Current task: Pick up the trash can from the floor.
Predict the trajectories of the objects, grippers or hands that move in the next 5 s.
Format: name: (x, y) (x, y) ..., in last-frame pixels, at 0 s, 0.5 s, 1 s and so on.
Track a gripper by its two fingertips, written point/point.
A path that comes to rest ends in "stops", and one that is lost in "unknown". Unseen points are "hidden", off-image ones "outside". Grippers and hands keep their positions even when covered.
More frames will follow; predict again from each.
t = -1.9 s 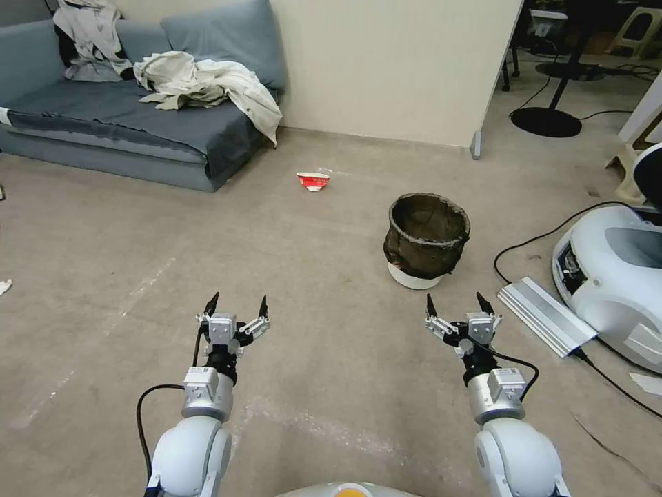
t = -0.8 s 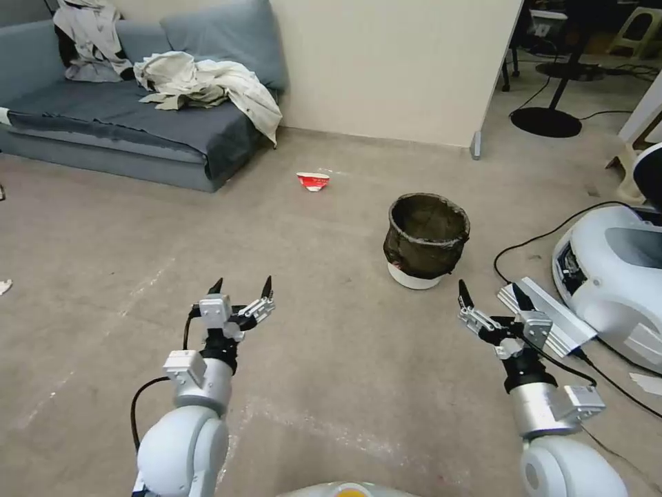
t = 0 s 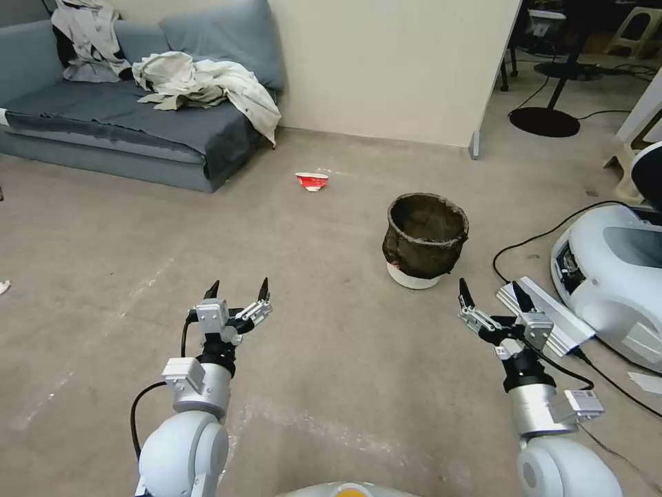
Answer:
trash can with black liner: (425, 240) (396, 236) (348, 233) (343, 233) (343, 252) (344, 273) (345, 301) (346, 316) stops
robot's left gripper: (220, 281)/(268, 278) (222, 283)/(270, 280) (221, 283)/(269, 279) (221, 283)/(269, 278) (223, 281)/(270, 277) (223, 281)/(271, 277) (224, 281)/(271, 277) (225, 281)/(272, 277) (235, 273)/(280, 270) (280, 277)/(320, 277) (308, 299)/(346, 305)

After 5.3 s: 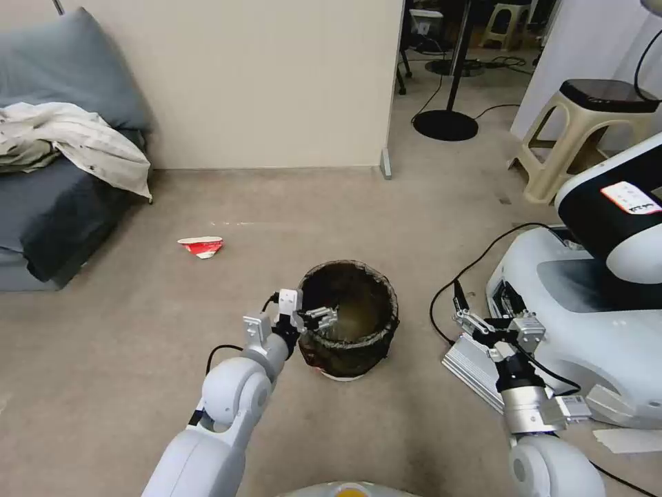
trash can with black liner: (346, 320) (346, 320) (346, 320) (346, 320) (346, 320) (345, 320) (341, 326) (339, 328) (338, 321) (331, 313) (328, 309)
robot's left gripper: (303, 292)/(342, 297) (287, 281)/(326, 286) (286, 293)/(324, 299) (292, 298)/(330, 304) (292, 297)/(330, 302) (291, 300)/(327, 305) (294, 306)/(313, 308) (295, 306)/(300, 307) (294, 305)/(296, 305) (287, 289)/(287, 289) (280, 286)/(281, 286)

